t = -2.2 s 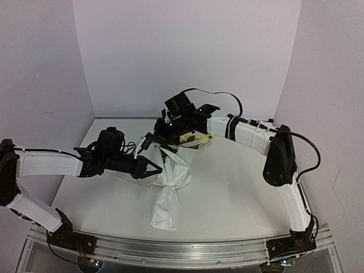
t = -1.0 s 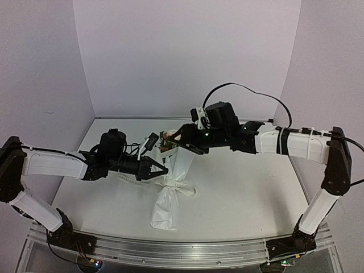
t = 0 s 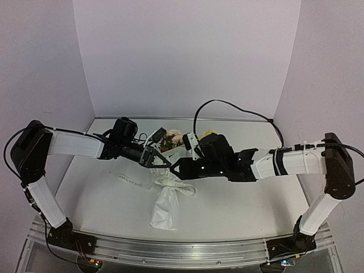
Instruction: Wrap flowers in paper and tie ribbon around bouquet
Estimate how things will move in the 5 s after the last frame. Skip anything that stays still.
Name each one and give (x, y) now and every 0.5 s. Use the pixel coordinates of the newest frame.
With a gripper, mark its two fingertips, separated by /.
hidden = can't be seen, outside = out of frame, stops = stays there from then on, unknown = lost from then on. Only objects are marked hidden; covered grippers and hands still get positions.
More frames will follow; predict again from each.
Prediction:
robot's left gripper: (170, 166)/(170, 166) (171, 166)/(171, 166) (171, 166)/(171, 166) (172, 165)/(172, 165) (155, 147)/(161, 147) (150, 158)/(159, 158) (157, 158)/(159, 158) (154, 156)/(154, 156) (154, 155)/(154, 155) (180, 201)/(180, 202) (183, 195)/(185, 205)
robot's right gripper: (171, 170)/(180, 169) (162, 167)/(170, 167) (162, 169)/(170, 168) (167, 172)/(169, 172) (173, 171)/(173, 171) (175, 173)/(175, 173) (175, 173)/(175, 173) (175, 172)/(175, 172) (175, 164)/(175, 164) (168, 163)/(168, 163) (166, 162)/(166, 163)

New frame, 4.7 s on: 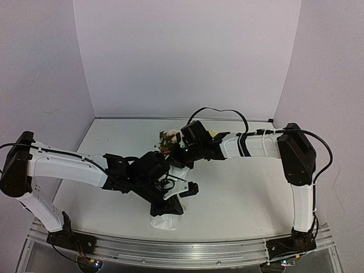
robot's left gripper: (182, 211)/(182, 213) (178, 178)/(182, 187) (149, 156)/(155, 158) (154, 162)/(160, 163) (159, 166)/(161, 166) (158, 166)/(158, 166) (157, 165)/(157, 165) (157, 165)/(157, 165) (157, 165)/(157, 165) (157, 165)/(157, 165) (158, 169)/(158, 169)
robot's right gripper: (166, 162)/(166, 162) (166, 163)/(166, 163) (162, 162)/(163, 162) (160, 161)/(160, 161) (157, 160)/(157, 160) (162, 169)/(172, 170) (161, 181)/(168, 179) (163, 179)/(170, 176) (164, 180)/(167, 178) (172, 173)/(172, 173) (213, 194)/(213, 194)

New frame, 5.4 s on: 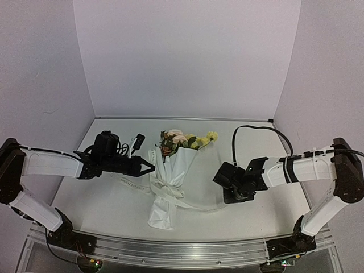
cream printed ribbon: (166, 189) (168, 188) (173, 187) (178, 190) (183, 194) (188, 197) (187, 196) (187, 196) (187, 195) (184, 194) (180, 196)
robot's left gripper: (154, 168)/(154, 168) (148, 169)/(148, 169) (161, 182)/(161, 182) (185, 172)/(185, 172) (171, 171)/(171, 171) (167, 179)/(167, 179) (167, 177)/(167, 177) (168, 175)/(168, 175) (167, 169)/(167, 169) (165, 174)/(165, 174) (169, 178)/(169, 178)
robot's right gripper: (233, 196)/(233, 196) (249, 192)/(249, 192) (263, 192)/(263, 192) (269, 178)/(269, 178) (253, 194)/(259, 194) (208, 187)/(224, 182) (187, 203)/(199, 195) (185, 203)/(190, 200) (189, 200)/(189, 200) (182, 204)/(182, 204) (175, 198)/(175, 198)

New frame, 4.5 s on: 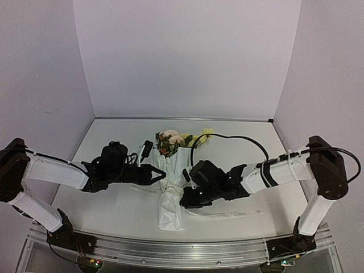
paper-wrapped flower bouquet: (176, 172) (177, 170) (176, 169) (174, 170) (174, 172) (171, 175) (171, 177) (170, 178) stops
cream printed ribbon: (184, 194) (179, 196) (178, 196) (177, 196) (178, 196) (179, 196) (181, 197) (182, 200) stops
robot's left gripper: (165, 175)/(165, 175) (169, 178)/(169, 178) (163, 180)/(163, 180) (164, 183)/(164, 183) (162, 181)/(162, 181) (160, 180)/(160, 180) (168, 180)/(168, 180) (181, 199)/(182, 201) (177, 190)/(182, 197) (163, 180)/(169, 183) (166, 185)/(173, 188)
robot's right gripper: (181, 203)/(181, 203) (174, 197)/(174, 197) (177, 196)/(177, 196) (166, 193)/(166, 193) (173, 193)/(173, 193) (180, 191)/(180, 191) (177, 193)/(177, 193) (175, 192)/(175, 192) (175, 193)/(175, 193) stops

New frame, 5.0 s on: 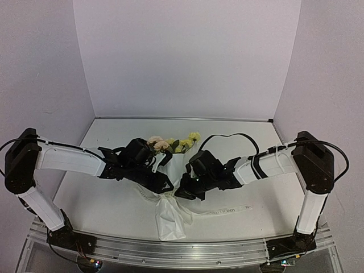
cream printed ribbon: (182, 202) (182, 202) (181, 202) (180, 202) (178, 202) (176, 201) stops
robot's left gripper: (166, 185)/(173, 189) (169, 189)/(170, 190) (169, 184)/(169, 184) (167, 189)/(167, 189) (166, 191)/(167, 192) (160, 182)/(163, 183) (153, 183)/(154, 183) (157, 187)/(159, 187) (153, 182)/(158, 183) (151, 181)/(157, 182) (153, 185)/(160, 185)
robot's right gripper: (176, 195)/(176, 195) (175, 195)/(175, 195) (172, 193)/(172, 193) (170, 187)/(170, 187) (165, 185)/(165, 185) (165, 188)/(165, 188) (160, 186)/(160, 186) (159, 190)/(159, 190) stops

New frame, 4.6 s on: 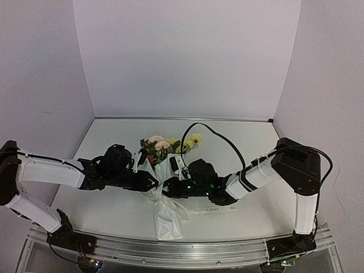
cream printed ribbon: (175, 200) (175, 201) (175, 201) (175, 201) (174, 201) (174, 200) (173, 199) (173, 198) (173, 197) (169, 197) (165, 197)
robot's left gripper: (152, 183)/(158, 184) (154, 185)/(160, 185) (153, 188)/(158, 186) (156, 187)/(156, 187) (155, 184)/(155, 184) (155, 180)/(155, 180) (155, 179)/(155, 179) (149, 180)/(149, 180) (141, 187)/(141, 187) (132, 190)/(132, 190) (125, 190)/(125, 190)
robot's right gripper: (157, 188)/(157, 188) (157, 190)/(157, 190) (158, 190)/(158, 190) (158, 191)/(158, 191) (162, 188)/(166, 188) (180, 208)/(189, 206) (182, 212)/(189, 210) (193, 207)/(193, 207) (203, 197)/(203, 197) (208, 195)/(208, 195) (217, 199)/(217, 199)

